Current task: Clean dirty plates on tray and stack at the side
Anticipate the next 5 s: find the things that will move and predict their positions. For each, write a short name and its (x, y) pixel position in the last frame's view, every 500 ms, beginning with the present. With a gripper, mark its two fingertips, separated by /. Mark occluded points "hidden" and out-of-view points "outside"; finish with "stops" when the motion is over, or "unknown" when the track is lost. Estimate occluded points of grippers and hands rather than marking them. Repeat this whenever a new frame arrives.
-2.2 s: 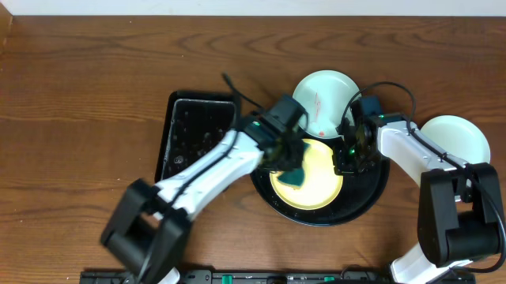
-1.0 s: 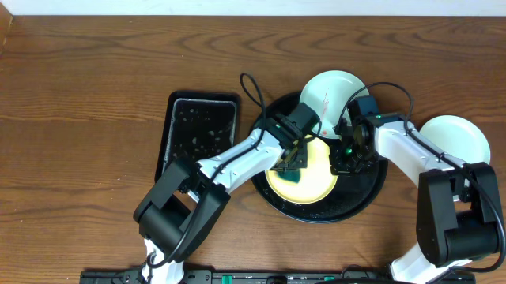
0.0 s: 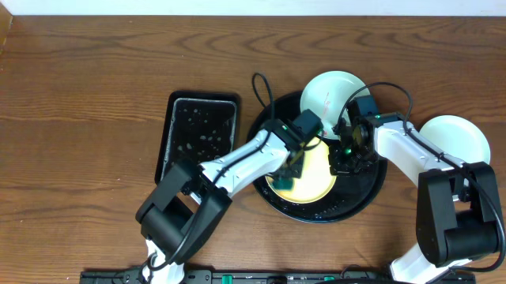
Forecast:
yellow plate: (300, 169) (301, 169) (302, 169) (302, 168) (300, 166) (311, 159) (321, 153) (321, 148) (318, 150) (323, 148) (323, 147)
green and yellow sponge: (288, 170) (302, 172) (315, 174) (292, 171) (265, 156) (217, 157) (198, 158) stops
robot's left gripper: (279, 169)/(281, 170) (290, 155)/(294, 155) (318, 173)/(321, 173) (285, 170)/(287, 170) (262, 147)/(264, 146) (194, 136)/(203, 134) (181, 141)/(205, 137) (173, 136)/(207, 130) stops
robot's right gripper: (334, 172)/(334, 172) (332, 172)/(332, 172) (335, 171)/(335, 171) (335, 171)/(335, 171) (334, 171)/(334, 171) (347, 154)/(347, 154) (359, 145)/(359, 145) (352, 142)/(352, 142) (344, 141)/(344, 141) stops

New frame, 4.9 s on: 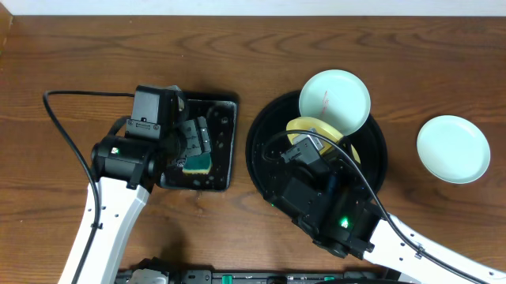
yellow plate: (323, 148) (323, 147) (330, 144) (377, 136) (439, 137) (453, 148) stops
pale green plate: (334, 103) (334, 103) (334, 103) (334, 103) (334, 103) (334, 103) (334, 103) (335, 110) (331, 124) (326, 139) (320, 154)
robot's left gripper: (173, 136)/(207, 130) (173, 136)/(207, 130) (173, 136)/(207, 130) (173, 136)/(207, 130) (173, 136)/(207, 130) (173, 136)/(207, 130) (173, 136)/(207, 130) (173, 136)/(207, 130) (173, 136)/(207, 130) (173, 136)/(207, 130) (180, 145)/(211, 139)
robot's right gripper: (346, 139)/(346, 139) (346, 139)/(346, 139) (357, 135)/(357, 135) (420, 131)/(420, 131) (485, 172)/(485, 172) (455, 118)/(469, 131) (371, 96)/(396, 96) (369, 106)/(369, 106) (371, 141)/(371, 141) (350, 148)/(361, 149) (351, 130)/(366, 127)

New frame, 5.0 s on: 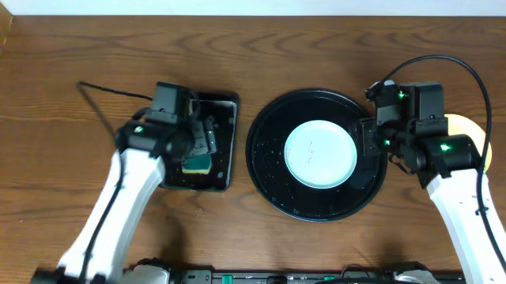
green and yellow sponge: (198, 158) (198, 158) (199, 159) (201, 161) (202, 161) (202, 162) (202, 163) (201, 155) (231, 155) (271, 164) (271, 165)
robot's left gripper: (180, 145)/(211, 139) (200, 156)/(201, 155) (188, 152)/(210, 146) (200, 167)/(202, 167) (186, 140)/(208, 135) (193, 147)/(201, 146) (187, 155)/(205, 151) (199, 161)/(200, 160) (233, 127)/(235, 127) (286, 133)/(288, 134) (265, 148)/(280, 152)
robot's right gripper: (351, 130)/(366, 127) (350, 139)/(364, 136) (350, 139)/(363, 136) (350, 139)/(363, 136) (350, 139)/(363, 136) (350, 139)/(363, 136) (350, 140)/(363, 137) (351, 143)/(364, 143) (347, 155)/(354, 156) (348, 156)/(355, 157) (353, 155)/(367, 156)

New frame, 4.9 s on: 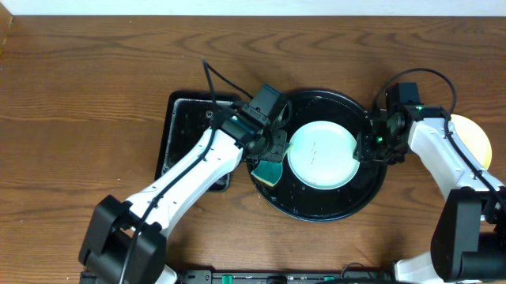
pale green plate: (323, 155) (323, 155) (322, 155) (320, 155) (317, 156) (314, 157) stops
green and yellow sponge: (271, 165) (272, 166) (289, 160) (306, 153) (306, 153) (297, 155) (302, 153) (318, 159) (297, 162) (313, 162) (317, 164)
robot's left gripper: (266, 146)/(281, 149) (273, 163)/(274, 164) (279, 147)/(281, 147) (301, 144)/(303, 144) (318, 160)/(319, 160) (287, 155)/(288, 155) (304, 148)/(306, 149) (322, 161)/(324, 161) (282, 160)/(284, 161) (303, 151)/(305, 151) (325, 172)/(327, 172)
robot's right gripper: (355, 156)/(368, 157) (350, 156)/(366, 157) (353, 156)/(367, 158) (354, 155)/(354, 155) (348, 158)/(348, 158) (345, 160)/(345, 160) stops

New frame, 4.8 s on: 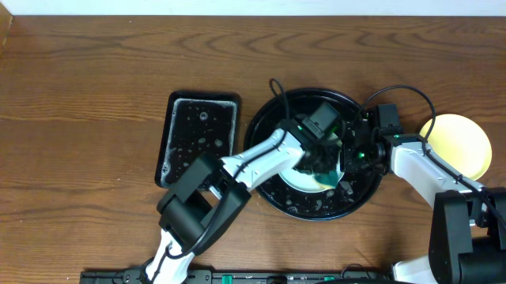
pale green plate: (311, 158) (310, 158) (310, 158) (315, 154) (322, 149) (324, 141) (325, 133) stops
green and yellow sponge: (327, 168) (302, 158) (278, 147) (244, 155) (207, 166) (200, 169) stops
robot's left gripper: (330, 169)/(332, 169) (299, 164)/(301, 164) (274, 142)/(276, 142) (205, 131)/(207, 131) (187, 146)/(205, 143) (176, 143)/(208, 138) stops
robot's right gripper: (343, 162)/(343, 162) (343, 162)/(343, 162) (343, 162)/(343, 162) (350, 156)/(350, 156) (358, 139)/(358, 139) (349, 135)/(349, 135) (348, 130)/(348, 130) stops

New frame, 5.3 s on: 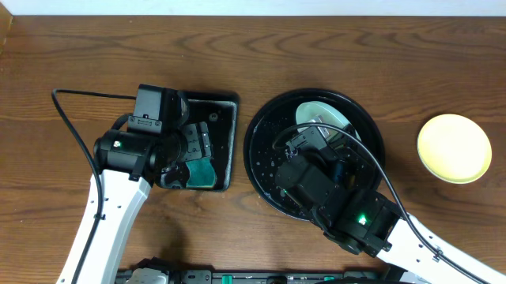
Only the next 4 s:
pale green plate: (328, 131) (333, 134) (406, 117) (448, 141) (455, 148) stops
robot's right gripper: (350, 128)/(350, 128) (355, 127)/(355, 127) (450, 124)/(450, 124) (481, 166)/(485, 173) (444, 100)/(460, 111) (363, 166)/(399, 149) (364, 171)/(411, 152) (353, 170)/(396, 156) (351, 170)/(393, 157)

